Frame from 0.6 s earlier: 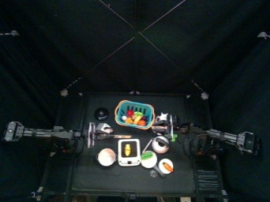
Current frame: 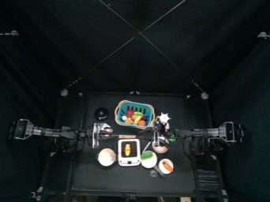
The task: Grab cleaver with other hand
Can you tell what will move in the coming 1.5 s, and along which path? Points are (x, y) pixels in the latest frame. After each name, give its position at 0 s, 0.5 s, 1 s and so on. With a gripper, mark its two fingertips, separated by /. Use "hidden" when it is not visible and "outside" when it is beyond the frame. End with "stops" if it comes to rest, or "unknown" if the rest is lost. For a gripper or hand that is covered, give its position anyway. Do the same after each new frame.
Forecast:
robot's left gripper: (112, 134)/(112, 139) (113, 134)/(112, 139) (116, 135)/(116, 140) (118, 136)/(118, 143)
robot's right gripper: (142, 140)/(141, 133) (136, 142)/(136, 135) (136, 139)/(136, 138) (135, 141)/(135, 140)

